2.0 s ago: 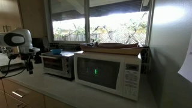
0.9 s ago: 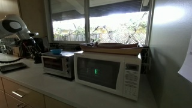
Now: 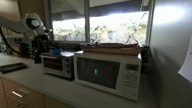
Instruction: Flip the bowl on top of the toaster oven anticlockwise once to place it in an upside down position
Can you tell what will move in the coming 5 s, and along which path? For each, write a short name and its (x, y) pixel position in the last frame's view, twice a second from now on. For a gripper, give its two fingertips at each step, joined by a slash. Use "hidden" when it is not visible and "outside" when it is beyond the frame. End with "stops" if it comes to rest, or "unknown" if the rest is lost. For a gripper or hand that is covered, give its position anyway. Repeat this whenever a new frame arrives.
blue bowl: (56, 52) (56, 52) (56, 52) (56, 52) (56, 51) (56, 49) (54, 46) (52, 45) (54, 45) (56, 44) (57, 45)
gripper: (53, 50)/(49, 50) (57, 49)/(53, 48) (60, 51)/(56, 49) (61, 53)/(57, 51) (60, 53)/(59, 53) (59, 51)/(59, 51) (58, 45)/(57, 45) (55, 41)/(55, 42) (57, 40)/(57, 40) (58, 38)/(58, 39) (59, 41)/(59, 41)

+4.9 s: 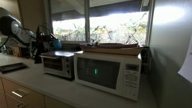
blue bowl: (57, 44) (57, 48) (57, 48) (57, 48) (56, 48) (56, 49) (55, 49) (56, 50) (57, 51) stops
gripper: (59, 39)/(59, 40) (59, 43)/(59, 44) (59, 43)/(59, 44) (58, 43)/(58, 44) (57, 43)/(58, 46) (57, 43)/(57, 47) (56, 43)/(54, 51) (56, 44)/(54, 51) (56, 44)/(52, 50) (56, 44)/(51, 49) (54, 42)/(48, 45)

